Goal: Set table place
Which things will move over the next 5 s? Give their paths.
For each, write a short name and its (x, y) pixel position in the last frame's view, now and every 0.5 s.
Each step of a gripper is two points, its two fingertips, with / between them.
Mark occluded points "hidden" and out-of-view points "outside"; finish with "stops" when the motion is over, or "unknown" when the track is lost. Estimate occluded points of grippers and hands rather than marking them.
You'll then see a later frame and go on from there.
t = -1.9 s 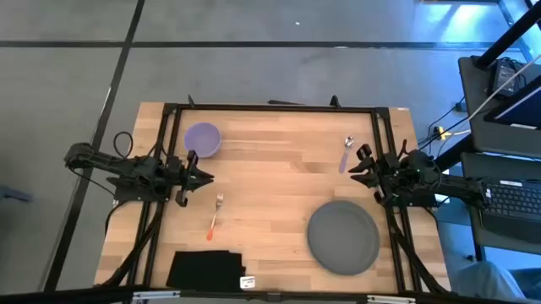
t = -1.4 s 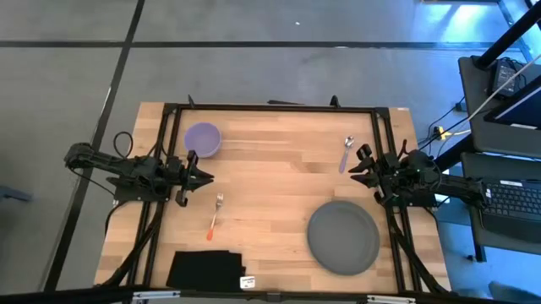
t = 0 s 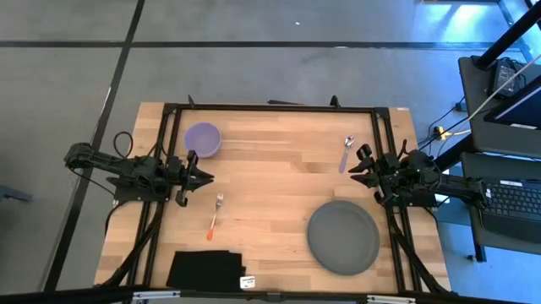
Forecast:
robot's left gripper: (214, 178)/(213, 180) (214, 178)/(213, 180) (214, 178)/(213, 180) (213, 175)/(213, 178) (212, 163)/(212, 165) (213, 162)/(213, 166) (213, 157)/(214, 163) stops
robot's right gripper: (351, 176)/(349, 172) (351, 176)/(349, 172) (351, 176)/(349, 172) (352, 176)/(350, 171) (371, 168)/(369, 163) (370, 154)/(368, 150) (365, 154)/(363, 150) (347, 166)/(346, 164) (341, 190)/(342, 188) (339, 187)/(340, 184) (341, 200)/(341, 196)

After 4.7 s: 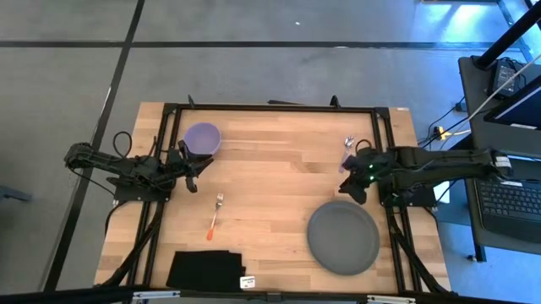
gray plate: (343, 237) (343, 237) (343, 238) (343, 241) (346, 232) (334, 236) (326, 235) (307, 223) (284, 210) (271, 205) (270, 209)
robot's right gripper: (339, 192)/(340, 188) (340, 199)/(341, 195) (342, 201)/(343, 198) (343, 205)/(344, 202) (343, 203)/(345, 200) (338, 203)/(338, 202) (338, 205)/(338, 204) (313, 196)/(313, 196) (292, 167)/(292, 167) (288, 180)/(288, 180) (280, 177)/(281, 175)

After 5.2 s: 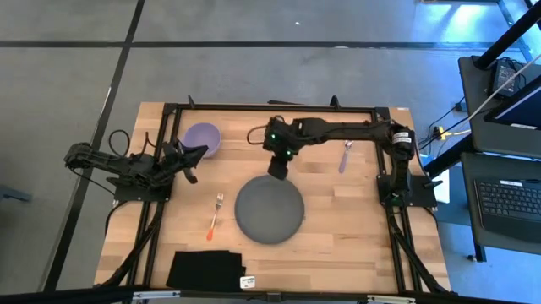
purple bowl: (202, 140) (202, 140) (202, 140) (202, 140) (202, 138) (201, 136) (206, 135) (232, 149) (258, 188) (265, 196) (267, 198)
robot's left gripper: (208, 147)/(208, 147) (196, 136)/(198, 138) (197, 138)/(201, 142) (207, 137)/(211, 139) (213, 144)/(218, 147) (213, 148)/(216, 151) (219, 142)/(219, 142) (246, 169)/(246, 169) (262, 208)/(262, 208) (268, 216)/(268, 216) (271, 217)/(272, 220)
robot's right gripper: (272, 167)/(273, 165) (254, 139)/(255, 135) (253, 127)/(253, 123) (254, 128)/(255, 125) (256, 130)/(257, 126) (256, 130)/(257, 126) (262, 133)/(262, 129) (278, 123)/(279, 119) (282, 155)/(282, 151) (293, 158)/(293, 154) (307, 160)/(306, 157)

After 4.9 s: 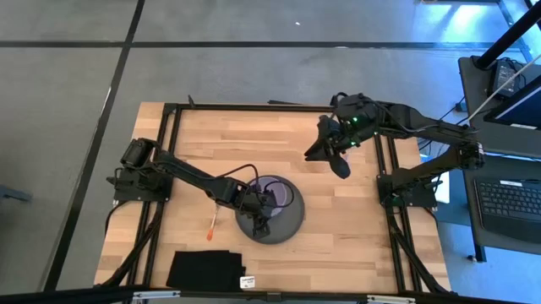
robot's left gripper: (270, 217)/(271, 219) (278, 218)/(279, 223) (279, 186)/(281, 192) (233, 175)/(238, 179) (223, 213)/(228, 216) (212, 214)/(219, 216) (214, 213)/(222, 215) (216, 212)/(218, 213) (221, 209)/(221, 209) (228, 199)/(229, 199) (230, 203)/(231, 203)
robot's right gripper: (306, 160)/(305, 156) (314, 161)/(313, 157) (329, 167)/(330, 163) (323, 194)/(323, 190) (314, 211)/(313, 207) (321, 229)/(320, 225) (322, 229)/(321, 225) (322, 229)/(321, 225) (322, 229)/(320, 225) (322, 229)/(321, 225) (325, 233)/(324, 229)

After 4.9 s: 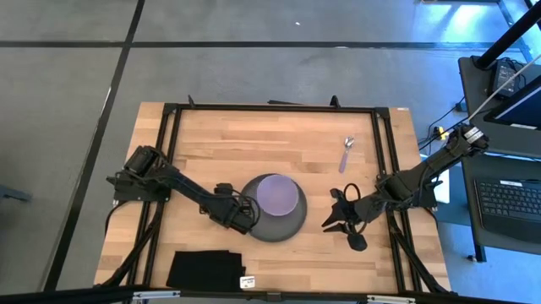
robot's left gripper: (230, 204)/(230, 204) (229, 201)/(233, 202) (235, 189)/(239, 190) (241, 171)/(244, 173) (241, 169)/(243, 170) stops
robot's right gripper: (324, 232)/(323, 228) (325, 234)/(324, 230) (333, 214)/(332, 210) (336, 162)/(338, 160) (339, 153)/(342, 152) (334, 155)/(337, 154) (333, 156)/(336, 155) (334, 153)/(337, 151) (331, 154)/(338, 152) (331, 153)/(338, 151) (327, 151)/(334, 149)

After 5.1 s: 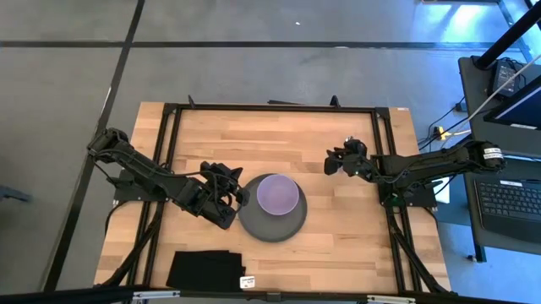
spoon with purple handle: (346, 155) (346, 155) (346, 155) (346, 155) (346, 155) (346, 155) (345, 154) (345, 154) (344, 154) (337, 158) (324, 165)
robot's right gripper: (327, 151)/(334, 148) (326, 151)/(332, 148) (326, 149)/(332, 146) (331, 150)/(338, 147) (342, 153)/(349, 152) (342, 155)/(350, 155) (342, 157)/(350, 157) (341, 153)/(348, 154) (343, 153)/(345, 154) (337, 157)/(339, 157) (314, 170)/(315, 168)

